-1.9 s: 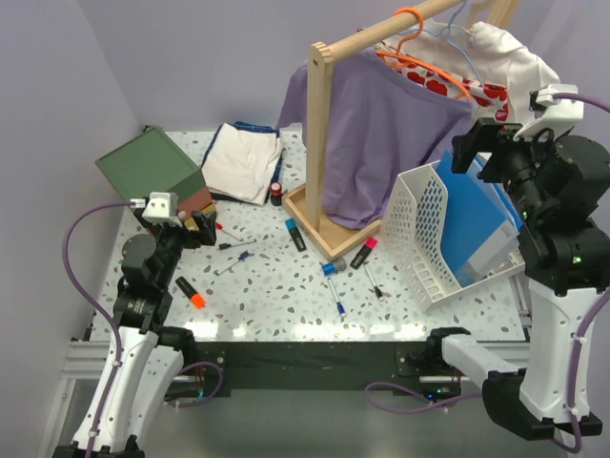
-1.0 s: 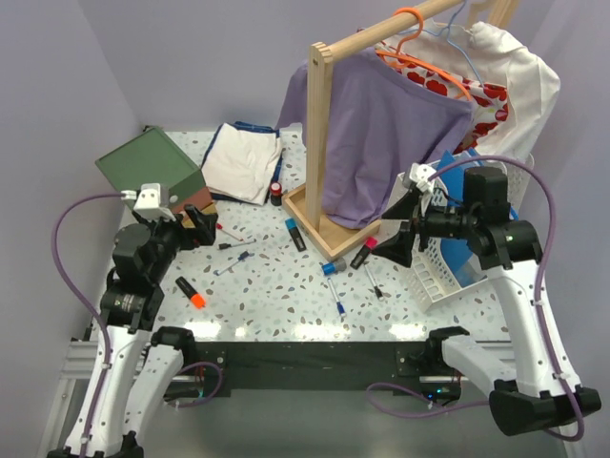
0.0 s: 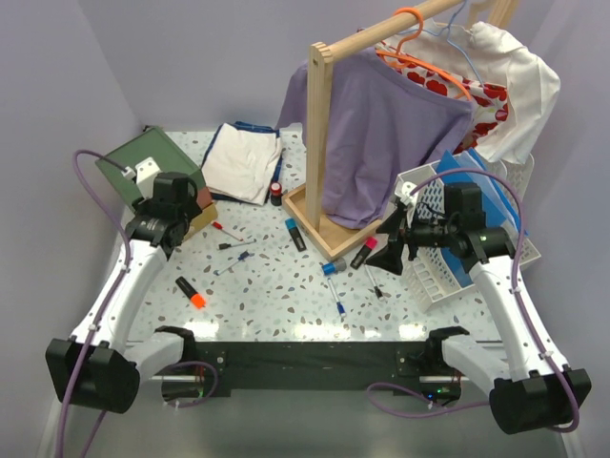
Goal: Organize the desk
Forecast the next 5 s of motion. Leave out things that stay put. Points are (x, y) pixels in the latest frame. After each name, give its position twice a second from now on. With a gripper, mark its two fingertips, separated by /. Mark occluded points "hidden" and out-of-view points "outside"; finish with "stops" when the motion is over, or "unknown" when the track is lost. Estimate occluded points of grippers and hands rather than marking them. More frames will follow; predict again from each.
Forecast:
robot's left gripper: (164, 220)/(186, 206) (164, 206)/(180, 196) (170, 203)/(177, 200) (182, 205)/(187, 202) (192, 218)/(200, 214) (180, 212)/(198, 203) (176, 210)/(192, 201) (178, 205)/(186, 201) (184, 201)/(184, 201) (177, 203)/(190, 195) (176, 198)/(187, 191)

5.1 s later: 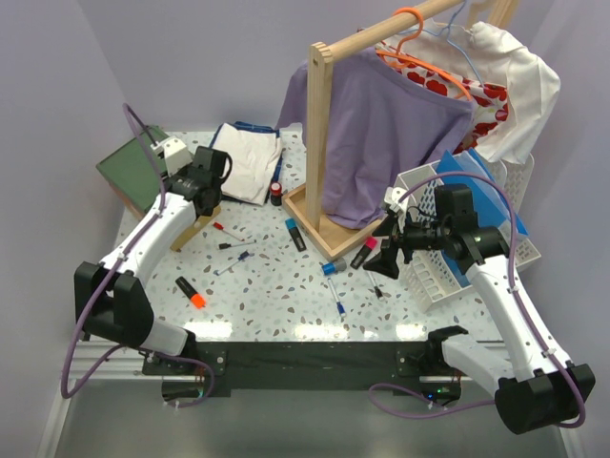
green drawer: (161, 176) (162, 177) (177, 185) (191, 193) stops
robot's left gripper: (176, 198)/(184, 193) (180, 198)/(185, 195) (206, 209)/(210, 207) (218, 219)/(222, 217) (217, 217)/(240, 209) (219, 233)/(248, 239) (208, 241)/(237, 245) (189, 234)/(220, 236) (170, 238)/(201, 239) stops
robot's right gripper: (363, 266)/(372, 234) (363, 266)/(372, 235) (363, 267)/(372, 235) (363, 267)/(371, 236) (364, 269)/(371, 237) (364, 288)/(363, 252) (324, 302)/(317, 266) (274, 281)/(291, 251) (284, 254)/(301, 239) (286, 247)/(299, 236) (288, 244)/(304, 232)

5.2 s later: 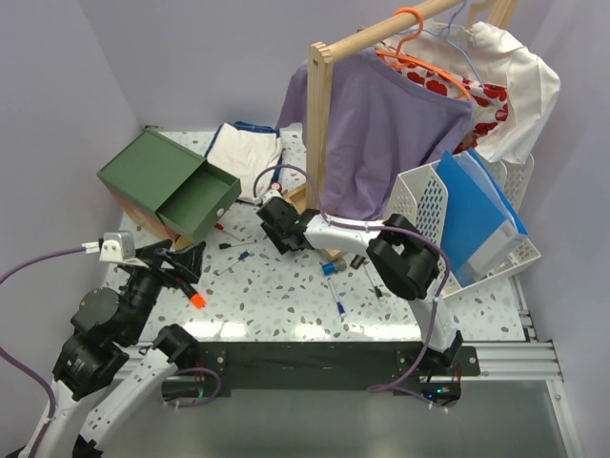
black highlighter with blue cap: hidden hidden hidden (278, 231) hidden hidden hidden hidden (197, 215) stops
robot's left gripper: (171, 239)/(203, 240) (172, 239)/(204, 240) (172, 240)/(203, 241) (171, 239)/(202, 240) (170, 232)/(201, 231) (152, 242)/(182, 238) (149, 247)/(179, 241) (152, 249)/(181, 242) (192, 255)/(222, 251) (214, 286)/(243, 278) (205, 304)/(232, 286)
robot's right gripper: (286, 243)/(299, 233) (281, 241)/(289, 235) (276, 242)/(283, 237) (286, 250)/(291, 243) (264, 201)/(265, 190) (219, 202)/(217, 191) (200, 201)/(193, 177) (202, 209)/(197, 170) (274, 243)/(272, 201) (328, 292)/(323, 256) (330, 290)/(325, 255)

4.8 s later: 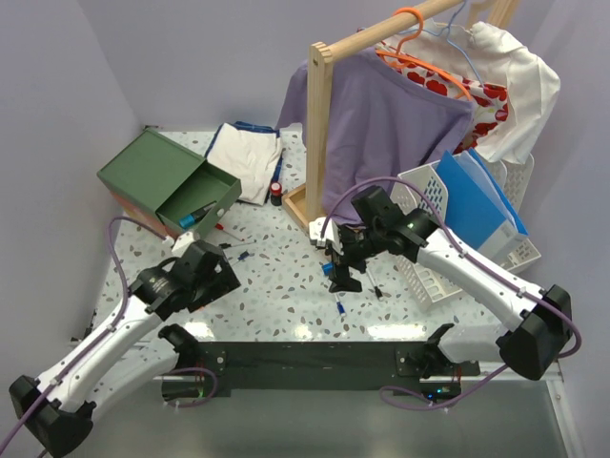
black highlighter with orange cap: hidden hidden hidden (191, 292) (190, 290) (183, 275) (166, 247) hidden hidden (206, 195) (206, 195)
robot's left gripper: (209, 298)/(237, 283) (194, 310)/(216, 286) (187, 307)/(203, 283) (185, 310)/(198, 289) (186, 301)/(192, 293) (181, 280)/(187, 271) (167, 228)/(178, 223) (194, 195)/(205, 197) (179, 176)/(209, 182) (165, 205)/(205, 213) (167, 223)/(206, 229)
robot's right gripper: (329, 290)/(325, 255) (330, 290)/(325, 255) (331, 287)/(328, 252) (334, 282)/(332, 247) (335, 282)/(332, 246) (336, 284)/(333, 248) (337, 284)/(334, 248) (339, 281)/(336, 247) (351, 284)/(344, 248) (379, 282)/(362, 252) (371, 268)/(358, 253)

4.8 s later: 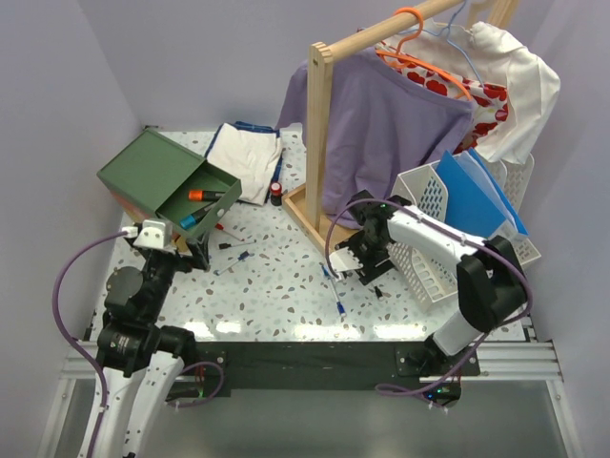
robot's left gripper: (168, 224)/(207, 230) (166, 223)/(205, 230) (166, 223)/(205, 230) (166, 224)/(205, 230) (152, 227)/(192, 228) (130, 238)/(170, 230) (124, 241)/(164, 230) (123, 242)/(163, 231) (144, 232)/(183, 230) (200, 227)/(230, 236) (224, 237)/(247, 245)
robot's right gripper: (375, 273)/(359, 254) (369, 261)/(358, 248) (369, 258)/(362, 252) (368, 265)/(363, 257) (305, 244)/(299, 235) (219, 214)/(214, 204) (193, 192)/(189, 179) (198, 204)/(193, 172) (269, 260)/(258, 219) (328, 290)/(320, 258) (335, 284)/(328, 252)

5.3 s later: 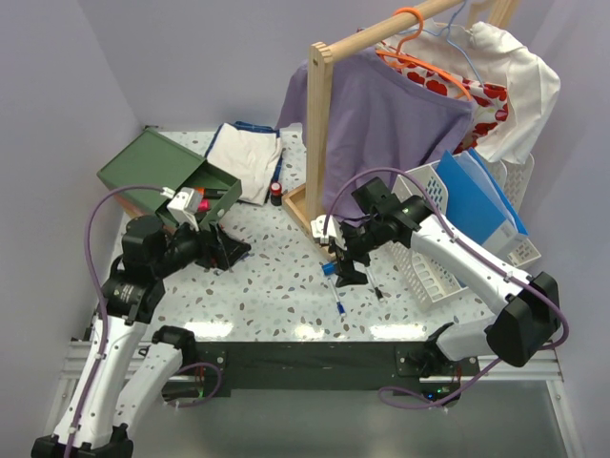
green drawer: (192, 194) (192, 194) (192, 194) (192, 194) (189, 192) hidden hidden (159, 177) stops
robot's left gripper: (227, 239)/(249, 245) (247, 245)/(268, 253) (262, 245)/(284, 253) (254, 240)/(263, 243) (219, 208)/(229, 211) (184, 182)/(216, 186) (179, 185)/(218, 186) (188, 219)/(211, 207) (181, 211)/(199, 199) stops

